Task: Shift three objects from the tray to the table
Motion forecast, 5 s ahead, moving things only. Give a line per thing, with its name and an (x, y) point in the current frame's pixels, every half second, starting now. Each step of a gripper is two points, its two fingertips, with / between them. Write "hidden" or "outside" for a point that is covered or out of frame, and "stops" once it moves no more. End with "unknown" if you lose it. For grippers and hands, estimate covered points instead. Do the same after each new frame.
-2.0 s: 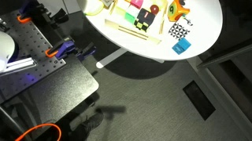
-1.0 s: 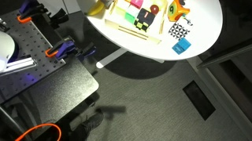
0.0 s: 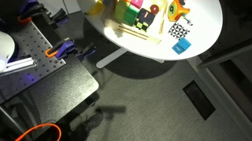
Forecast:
black checkered soft cube: (144, 20) (144, 20) (144, 20) (144, 20) (144, 20) (144, 20) (144, 20) (144, 20) (144, 20) (143, 15) (142, 8)
black robot gripper: outside outside outside outside outside (152, 12)/(138, 0) (152, 18)/(136, 5) (152, 22)/(137, 11) (150, 24)/(138, 15) (148, 19)/(138, 13) (147, 11)/(137, 7)

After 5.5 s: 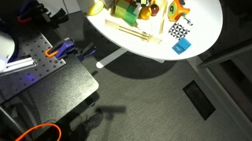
black robot gripper: (146, 3)/(136, 0) outside outside outside outside outside outside (153, 8)/(139, 0) (158, 9)/(143, 0) (158, 10)/(144, 0) (155, 12)/(142, 2)

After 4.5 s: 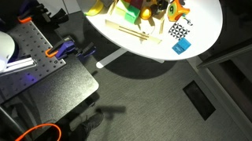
orange toy fruit: (145, 13) (145, 13) (145, 13) (145, 13) (147, 10) (150, 2) hidden hidden hidden hidden hidden
black robot gripper: (158, 10)/(144, 0) (155, 12)/(143, 2) (153, 14)/(142, 5) (151, 14)/(142, 8) (151, 12)/(143, 6) (155, 5)/(147, 0) outside outside outside outside outside

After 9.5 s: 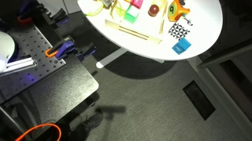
black robot gripper: outside outside outside outside outside outside outside outside (160, 10)/(149, 0) (162, 14)/(150, 3) (161, 14)/(149, 5)

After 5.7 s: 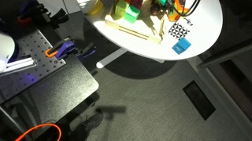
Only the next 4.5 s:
dark red toy plum: (155, 9) (159, 1) hidden hidden hidden hidden hidden hidden hidden hidden
yellow toy lemon: (156, 5) (156, 4) (149, 5) (146, 5) stops
black robot gripper: (159, 13)/(151, 6) (163, 4)/(156, 0) outside outside outside outside outside outside outside outside

